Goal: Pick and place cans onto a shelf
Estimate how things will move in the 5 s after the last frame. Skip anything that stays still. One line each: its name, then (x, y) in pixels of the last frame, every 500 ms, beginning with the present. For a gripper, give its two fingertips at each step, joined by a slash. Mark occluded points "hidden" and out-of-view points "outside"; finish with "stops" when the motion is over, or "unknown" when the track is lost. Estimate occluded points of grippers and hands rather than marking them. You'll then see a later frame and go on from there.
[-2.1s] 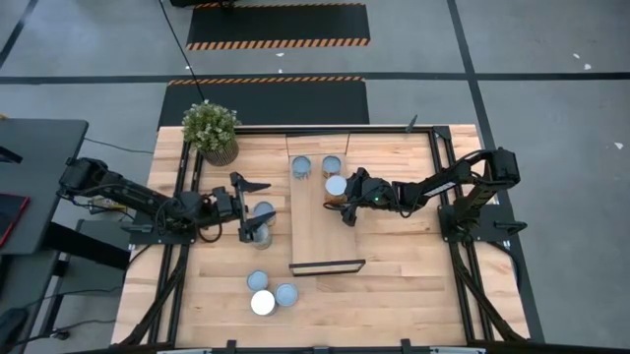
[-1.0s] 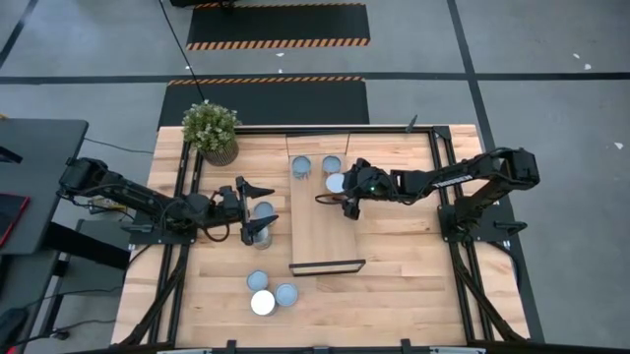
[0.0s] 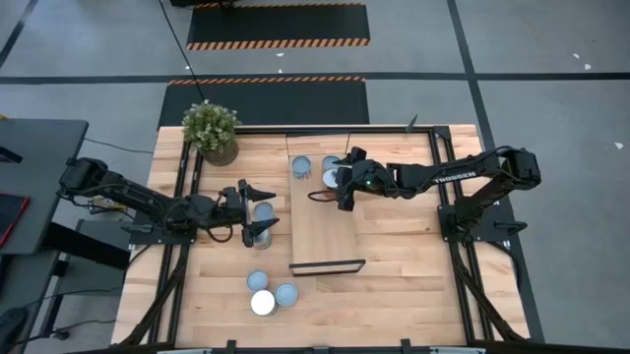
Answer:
tall teal and yellow can: (260, 235) (260, 235) (260, 235) (260, 235) (260, 235) (260, 235) (260, 235) (263, 235) (269, 233) (275, 232) (279, 229)
robot's left gripper: (277, 197)/(279, 220) (269, 203)/(271, 228) (262, 208)/(267, 235) (247, 225)/(253, 245) (246, 230)/(251, 251) (242, 229)/(248, 250) (240, 230)/(247, 250) (252, 227)/(259, 247) (267, 225)/(273, 246) (272, 222)/(279, 242) (274, 220)/(280, 239)
robot's right gripper: (326, 189)/(332, 165) (320, 206)/(324, 180) (332, 213)/(336, 187) (336, 213)/(341, 187) (342, 208)/(347, 182) (344, 210)/(349, 184) stops

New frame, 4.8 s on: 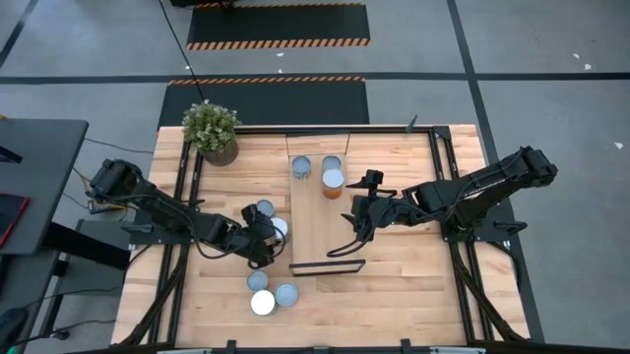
tall teal and yellow can: (278, 231) (281, 225) (294, 224) (303, 224) (303, 222) (301, 222) (301, 225) (301, 218) (302, 201) (305, 182) (307, 181)
robot's left gripper: (274, 222)/(280, 241) (278, 215)/(283, 235) (298, 212)/(301, 232) (300, 213)/(302, 233) (300, 212)/(302, 232) (298, 212)/(301, 232) (299, 213)/(300, 237) (298, 204)/(301, 228) (292, 186)/(299, 209) (293, 167)/(302, 189) (296, 171)/(303, 193)
robot's right gripper: (342, 214)/(346, 187) (341, 214)/(345, 187) (335, 217)/(338, 190) (333, 216)/(336, 189) (334, 216)/(337, 190) (334, 216)/(337, 190) (333, 216)/(337, 189) (334, 216)/(337, 189) (335, 212)/(338, 186) (336, 199)/(341, 173) (346, 195)/(351, 169)

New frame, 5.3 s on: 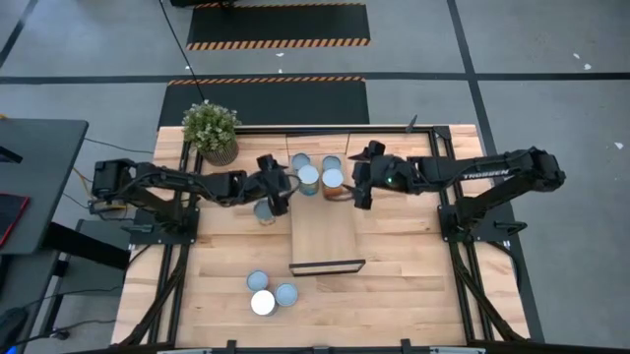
robot's left gripper: (287, 168)/(294, 191) (279, 162)/(286, 184) (273, 156)/(281, 178) (272, 156)/(281, 178) (274, 155)/(283, 176) (275, 154)/(285, 174) (275, 154)/(286, 174) (275, 155)/(286, 175) (276, 157)/(287, 177) (276, 161)/(286, 182) (274, 163)/(284, 183)
robot's right gripper: (342, 184)/(348, 159) (341, 168)/(349, 144) (338, 163)/(348, 139) (344, 163)/(354, 142) (345, 169)/(350, 148) (341, 177)/(344, 156) (335, 181)/(337, 159) (331, 177)/(333, 156) (324, 178)/(326, 158) (324, 176)/(325, 160) (328, 168)/(331, 150)

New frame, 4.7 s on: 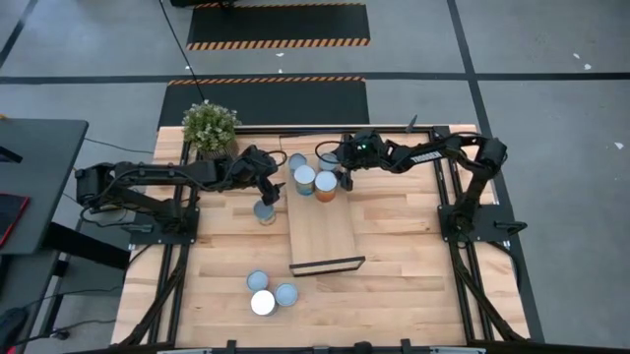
tall orange can: (326, 187) (325, 187) (325, 187) (325, 186) (325, 186) (324, 183) (322, 179) (322, 173) stops
short can with reddish label: (329, 165) (332, 171) (335, 177) (333, 192) (328, 212) (325, 208) (323, 203) (323, 195) stops
robot's right gripper: (324, 174)/(326, 157) (331, 162)/(334, 145) (333, 176)/(334, 156) (331, 215)/(327, 195) (325, 226)/(322, 207) (319, 228)/(318, 209) (318, 211)/(320, 192) (320, 203)/(322, 185) (321, 203)/(323, 185) (322, 207)/(324, 189) (328, 210)/(330, 189)

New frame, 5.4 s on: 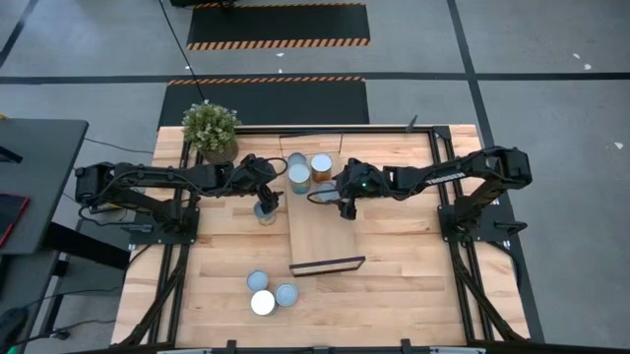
robot's right gripper: (329, 201)/(333, 180) (328, 200)/(331, 177) (327, 202)/(328, 180) (327, 192)/(329, 171) (324, 188)/(328, 166) (322, 177)/(331, 155) (324, 174)/(333, 153) (323, 170)/(332, 150) (319, 171)/(328, 151) (309, 172)/(317, 152) (312, 164)/(319, 146)

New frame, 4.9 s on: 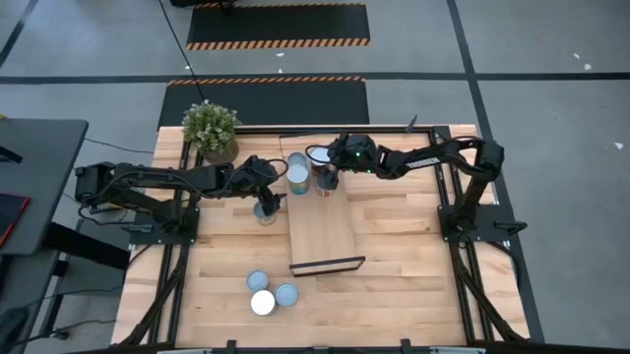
tall orange can: (320, 161) (326, 181) (332, 198) (333, 199) (334, 200) stops
robot's left gripper: (276, 174)/(286, 194) (274, 175)/(284, 195) (274, 175)/(284, 195) (274, 175)/(285, 195) (274, 175)/(285, 195) (274, 176)/(285, 195) (275, 178)/(283, 198) (264, 185)/(271, 207) (243, 201)/(252, 221) (244, 200)/(254, 220) (244, 206)/(255, 224)
robot's right gripper: (312, 167)/(319, 150) (314, 168)/(319, 147) (328, 209)/(328, 187) (327, 199)/(329, 178) (327, 210)/(327, 188) (330, 211)/(331, 190) (328, 214)/(330, 189) (333, 207)/(336, 181) (339, 202)/(342, 175) (337, 195)/(344, 169) (336, 189)/(344, 166)

